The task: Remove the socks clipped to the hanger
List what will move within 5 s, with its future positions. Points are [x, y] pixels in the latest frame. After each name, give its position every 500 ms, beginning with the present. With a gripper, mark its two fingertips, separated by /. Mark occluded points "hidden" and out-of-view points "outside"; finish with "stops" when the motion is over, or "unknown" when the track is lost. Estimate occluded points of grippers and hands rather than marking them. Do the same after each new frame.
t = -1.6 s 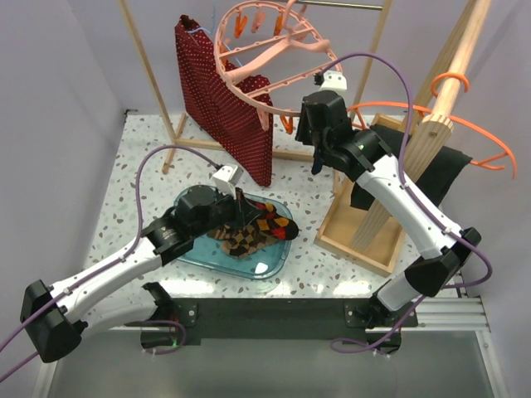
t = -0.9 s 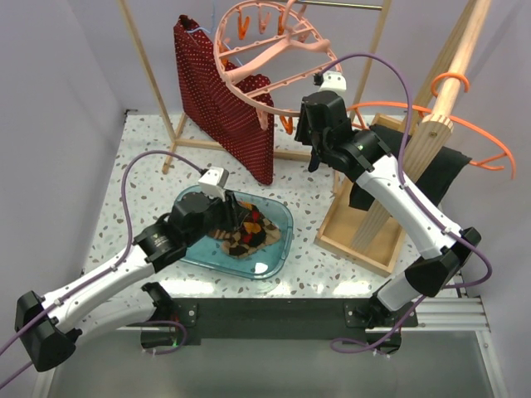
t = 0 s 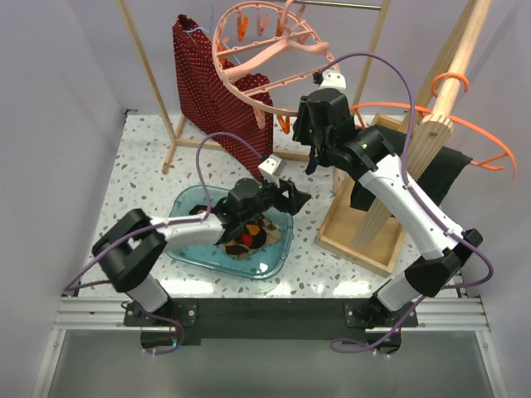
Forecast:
navy sock with white and red cuff: [311, 153] [311, 153] [311, 153] [312, 154] [314, 157] [312, 165] [309, 172] [300, 174] [292, 173] [291, 170] [289, 164]
navy sock with yellow motif: hidden hidden hidden hidden hidden hidden hidden hidden [321, 157] [318, 143] [329, 144]
orange hanger with black cloth: [419, 158] [420, 158] [420, 158] [419, 158] [421, 158] [421, 158] [421, 158] [419, 158] [420, 158] [425, 162] [435, 169]
wooden stand with tray base: [402, 166] [402, 166] [402, 166] [402, 166] [402, 166] [402, 166] [402, 166] [402, 166] [403, 166] [408, 168] [418, 171]
robot's left gripper: [293, 184]/[309, 194] [312, 166]/[326, 174] [315, 153]/[331, 160] [321, 153]/[321, 153] [319, 160]/[319, 160] [316, 183]/[316, 183] [305, 191]/[305, 191] [295, 193]/[295, 193] [283, 197]/[283, 197] [287, 185]/[287, 185] [283, 181]/[283, 181]
robot's right gripper: [295, 126]/[303, 127] [293, 127]/[301, 127] [293, 127]/[301, 128] [293, 129]/[302, 130] [288, 139]/[310, 139] [286, 150]/[308, 149] [276, 152]/[297, 150] [267, 150]/[289, 147] [257, 153]/[277, 150] [285, 123]/[308, 125] [311, 113]/[336, 115]

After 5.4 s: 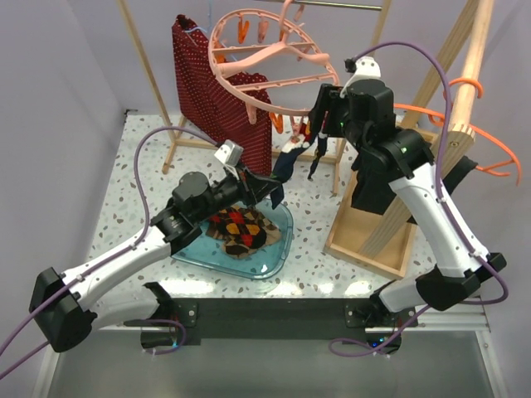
navy sock with white and red cuff: [286, 163] [281, 164] [280, 164] [278, 176] [269, 202] [263, 232] [259, 245] stops
navy sock with yellow motif: [320, 150] [324, 144] [314, 146] [313, 139] [314, 143] [315, 146] [316, 144] [316, 144] [316, 146] [315, 156] [313, 165]
pink round clip hanger: [274, 61] [271, 61] [264, 59] [260, 58] [261, 59] stops
red polka-dot cloth: [222, 99] [221, 99] [212, 97] stops
robot's left gripper: [278, 181]/[278, 181] [273, 182]/[273, 182] [274, 182]/[274, 182] [274, 184]/[274, 184] [267, 201]/[267, 201] [247, 214]/[262, 222] [257, 197]/[275, 208] [284, 173]/[305, 181] [305, 151]/[324, 158] [323, 160]/[323, 160] [325, 173]/[325, 173]
robot's right gripper: [311, 113]/[333, 115] [301, 120]/[321, 121] [295, 115]/[308, 117] [296, 116]/[302, 117] [298, 119]/[304, 119] [300, 120]/[306, 120] [300, 120]/[306, 121] [299, 120]/[304, 121] [299, 120]/[304, 121] [298, 121]/[309, 122] [308, 132]/[326, 132]

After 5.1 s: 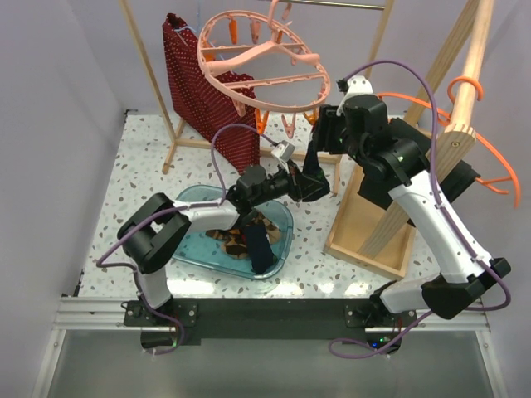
red and black argyle sock: [234, 229] [234, 229] [234, 229] [234, 229] [234, 229] [234, 229] [234, 229] [232, 227] [222, 220] stops
navy sock with yellow motif: [313, 168] [309, 170] [308, 174] [310, 176] [313, 179] [310, 184] [303, 206] [269, 224] [255, 232] [255, 227] [254, 225]
pink round clip hanger: [264, 61] [262, 61] [260, 62] [258, 62] [257, 61] [256, 61] [256, 61] [258, 62] [260, 61] [271, 56] [277, 63]
robot's left gripper: [323, 184]/[323, 184] [320, 189]/[320, 189] [318, 195]/[318, 195] [321, 198]/[321, 198] [323, 202]/[323, 202] [325, 203]/[325, 203] [315, 211]/[315, 211] [280, 228]/[280, 228] [253, 232]/[267, 238] [253, 229]/[273, 239] [252, 223]/[273, 235]
robot's right gripper: [315, 135]/[333, 134] [322, 122]/[339, 122] [320, 109]/[334, 111] [309, 115]/[324, 116] [303, 118]/[318, 118] [307, 115]/[313, 115] [307, 115]/[313, 115] [307, 117]/[314, 117] [305, 123]/[319, 123] [306, 133]/[339, 133] [289, 167]/[322, 160]

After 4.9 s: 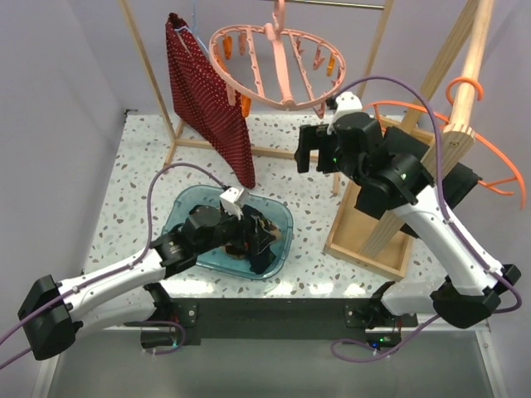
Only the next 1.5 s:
robot's left gripper: [253, 224]/[274, 236] [241, 221]/[256, 235] [234, 236]/[240, 251] [228, 237]/[217, 260]
robot's right gripper: [296, 155]/[329, 151] [287, 213]/[311, 203] [287, 252]/[304, 242] [296, 258]/[306, 248]

